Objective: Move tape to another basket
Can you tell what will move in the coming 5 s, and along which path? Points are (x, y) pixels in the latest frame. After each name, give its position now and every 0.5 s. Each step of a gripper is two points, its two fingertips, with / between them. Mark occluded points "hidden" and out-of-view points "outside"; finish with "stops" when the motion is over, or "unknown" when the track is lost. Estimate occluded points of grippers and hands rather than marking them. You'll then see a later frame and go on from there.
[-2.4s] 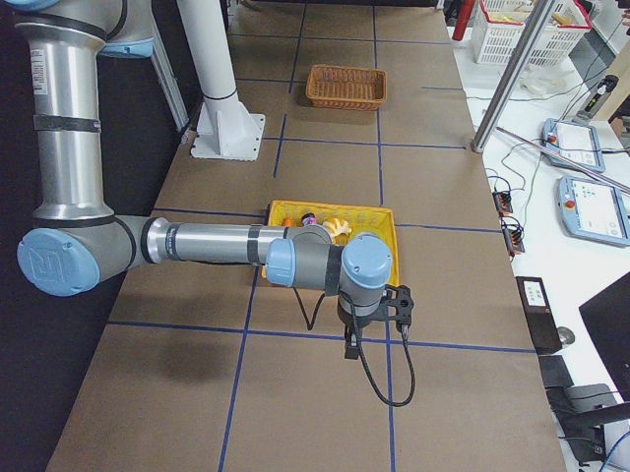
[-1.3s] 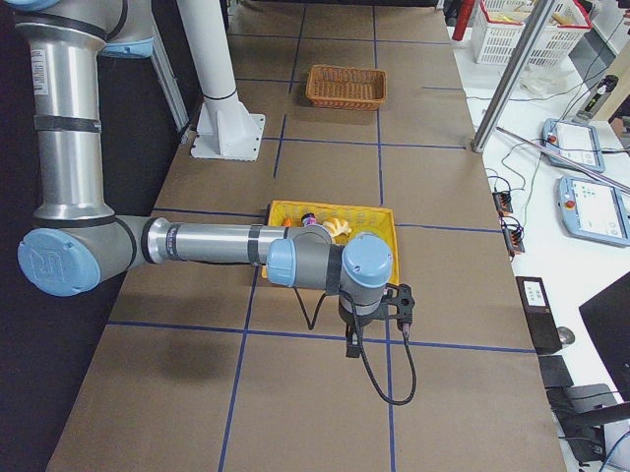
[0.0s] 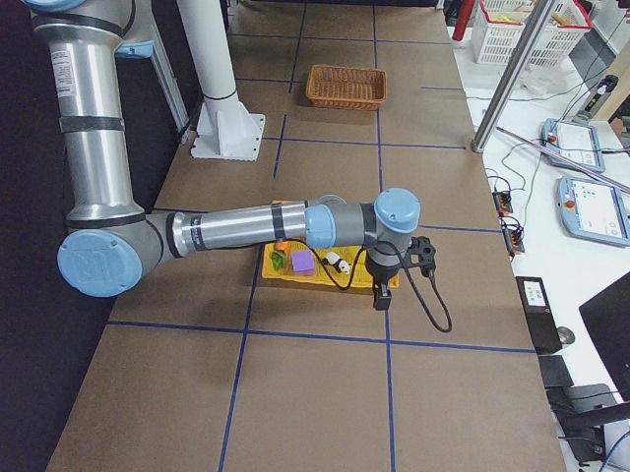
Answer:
yellow tape roll: (367, 249) (367, 249) (367, 249) (367, 249) (369, 247) (378, 240) (387, 232) (394, 191) (396, 151) (380, 123) (362, 97)
robot's left gripper: outside outside outside outside outside outside outside outside outside (375, 13)/(376, 15) (372, 32)/(378, 24)
robot's right gripper: (373, 272)/(377, 305) (383, 228)/(383, 255) (376, 226)/(377, 251) (373, 234)/(374, 257) (369, 241)/(370, 263) (370, 250)/(370, 257) (383, 240)/(383, 246) (393, 202)/(393, 208) (390, 155)/(389, 161) (378, 123)/(377, 130) (365, 103)/(363, 109)

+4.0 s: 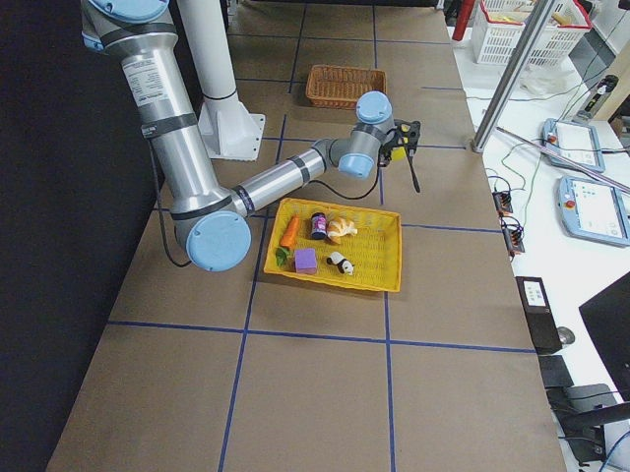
yellow tape roll: (396, 148) (379, 122) (361, 95) (344, 70) (325, 54) (316, 46) (312, 44) stops
robot's left gripper: outside (375, 14)/(376, 16) (371, 33)/(378, 24) (356, 45)/(367, 28) (338, 47)/(350, 28) (336, 39)/(350, 17) (332, 38)/(346, 16) (325, 38)/(340, 16) (320, 39)/(335, 17) stops
robot's right gripper: (389, 153)/(388, 159) (378, 122)/(376, 128) (364, 102)/(361, 108) (341, 82)/(338, 88) (323, 66)/(321, 72) (311, 56)/(309, 62) (308, 55)/(306, 61) (310, 57)/(308, 63) (310, 57)/(308, 63) (306, 55)/(305, 61) (304, 53)/(302, 59)

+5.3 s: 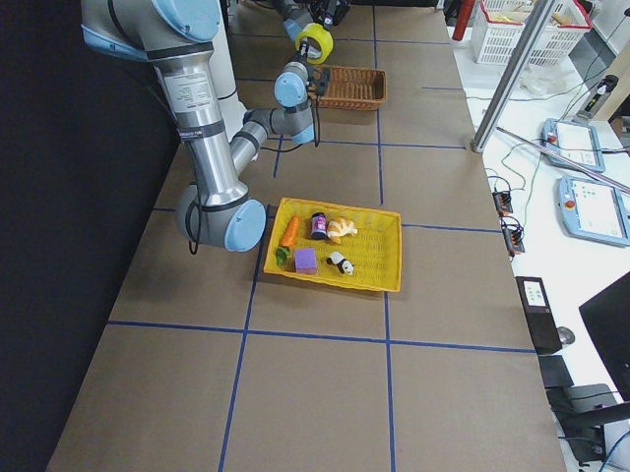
yellow tape roll: (314, 43) (315, 42) (322, 40) (335, 37) (345, 44) (355, 53) (359, 62) (358, 72) (355, 78) (352, 84) (350, 90)
robot's left gripper: (322, 36)/(328, 28) (323, 34)/(326, 29) (332, 28)/(335, 23) (344, 27)/(347, 23) (351, 39)/(353, 36) (358, 48)/(359, 46) (363, 63)/(363, 63) (359, 75)/(359, 76) (355, 73)/(354, 75) (350, 71)/(349, 74) (347, 57)/(344, 66)
robot's right gripper: (305, 48)/(300, 65) (306, 45)/(298, 71) (309, 45)/(301, 71) (326, 51)/(320, 78) (355, 78)/(351, 106) (377, 116)/(378, 142) (384, 159)/(391, 181) (389, 195)/(402, 217) (391, 210)/(404, 237) (391, 212)/(403, 240) (384, 222)/(396, 251)

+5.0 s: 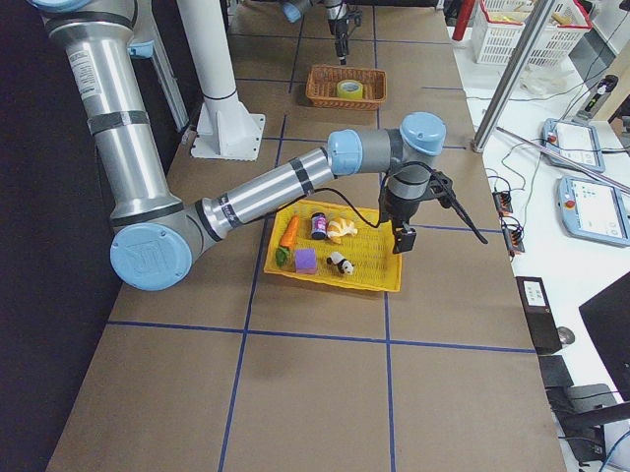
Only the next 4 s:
robot's left gripper: (348, 56)/(345, 65) (359, 26)/(354, 37) outside/(358, 10) outside stops
robot's right gripper: (384, 223)/(396, 252) (374, 237)/(386, 267) (366, 250)/(375, 281) (368, 250)/(377, 281) (367, 256)/(374, 287) (372, 274)/(380, 306) (366, 289)/(369, 325) (358, 301)/(358, 337) (359, 302)/(360, 339)

